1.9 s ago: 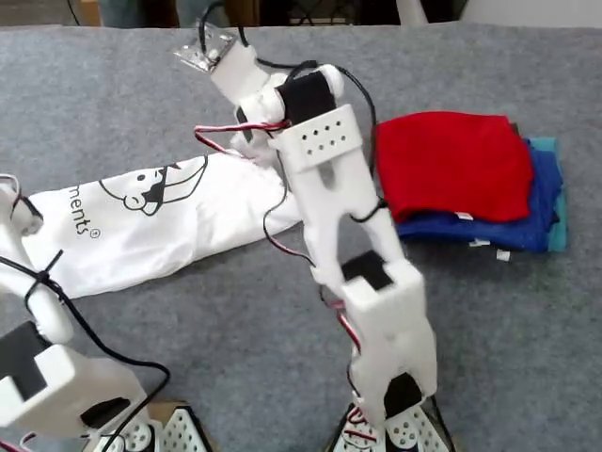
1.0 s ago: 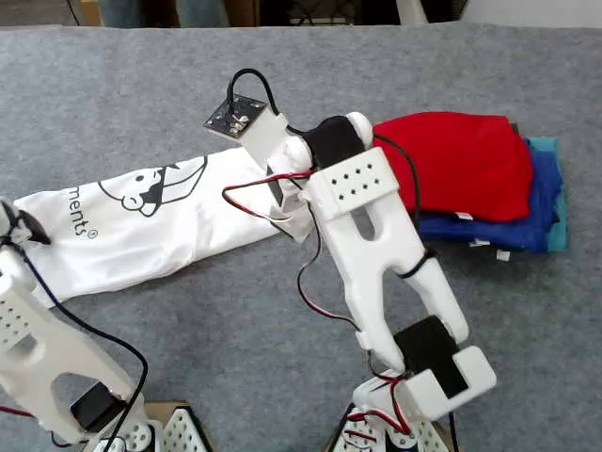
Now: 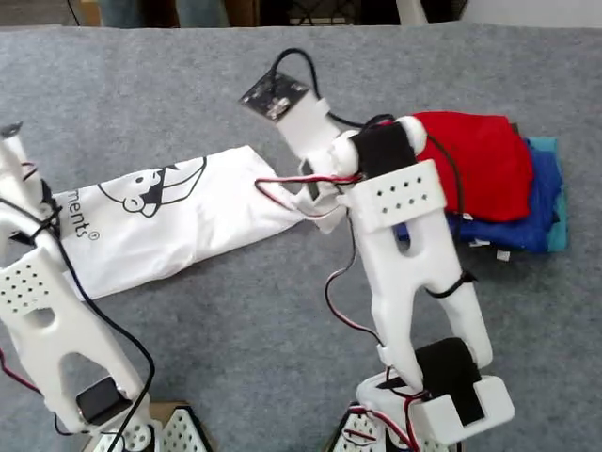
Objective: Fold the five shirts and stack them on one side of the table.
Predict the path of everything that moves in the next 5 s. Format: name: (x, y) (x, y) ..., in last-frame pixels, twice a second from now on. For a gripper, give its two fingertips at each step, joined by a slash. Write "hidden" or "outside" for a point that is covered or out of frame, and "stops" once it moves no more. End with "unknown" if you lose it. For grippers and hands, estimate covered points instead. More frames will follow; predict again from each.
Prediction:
white printed shirt: (160, 218) (179, 215) (199, 208) (220, 202) stops
left gripper: (48, 232)/(40, 235) (115, 197)/(107, 200) (177, 186)/(170, 188) (240, 175)/(232, 176) (255, 162)/(247, 163) (262, 163)/(250, 165) (223, 167)/(213, 170) (173, 172)/(165, 174) (153, 173)/(145, 176) stops
right gripper: (316, 203)/(325, 199) (388, 167)/(398, 161) (420, 169)/(430, 164) (452, 171)/(462, 166) (458, 171)/(468, 167) (453, 171)/(463, 166) (383, 180)/(393, 175) (297, 192)/(306, 187) (271, 198)/(280, 193) (285, 199)/(293, 194) (269, 182)/(277, 178)

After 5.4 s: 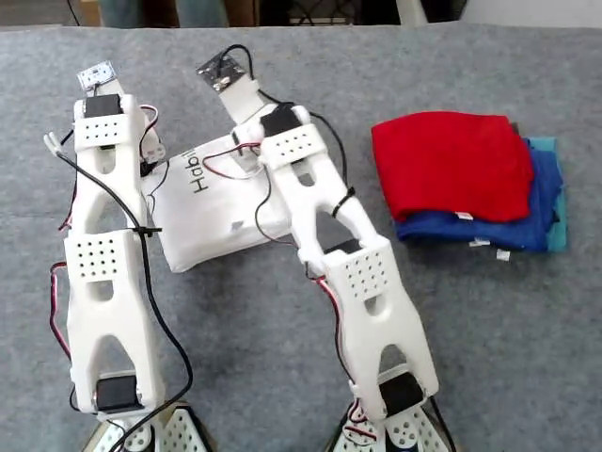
left gripper: (147, 174)/(139, 177) (135, 153)/(127, 156) (97, 134)/(88, 138) (68, 171)/(58, 177) (68, 171)/(58, 177) (91, 165)/(73, 175) (113, 159)/(88, 174) (134, 157)/(103, 174) (148, 169)/(119, 182) (161, 181)/(136, 191) (171, 190)/(152, 196)
right gripper: (256, 169)/(264, 165) (268, 151)/(277, 147) (252, 153)/(265, 149) (271, 210)/(297, 182) (258, 226)/(280, 198) (260, 221)/(278, 201) (262, 217)/(275, 204) stops

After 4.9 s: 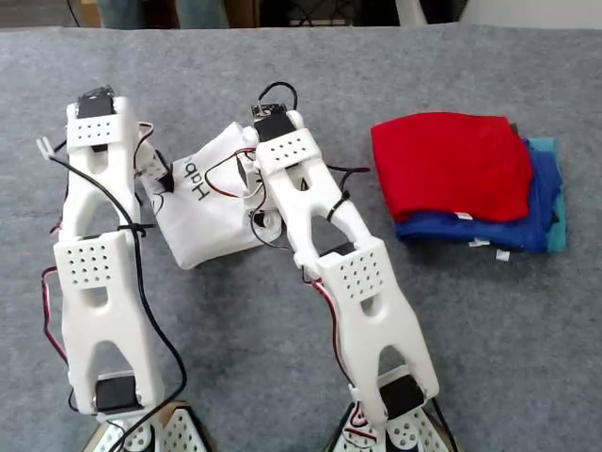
white printed shirt: (219, 197) (222, 193) (253, 158) (336, 103) (480, 130) (496, 183) stops
left gripper: (171, 190)/(149, 198) (173, 185)/(164, 189) (203, 145)/(196, 149) (288, 87)/(280, 90) (424, 104)/(418, 109) (444, 121)/(420, 153) (343, 97)/(326, 114) (150, 75)/(129, 89) (106, 182)/(86, 188) (139, 280)/(128, 279) (135, 305)/(125, 305)
right gripper: (264, 213)/(273, 206) (265, 212)/(273, 205) (300, 181)/(308, 175) (394, 133)/(402, 128) (536, 164)/(543, 158) (549, 185)/(562, 179) (562, 179)/(574, 173) (424, 198)/(446, 202) (400, 248)/(419, 254) (380, 284)/(394, 284) (374, 305)/(387, 303)

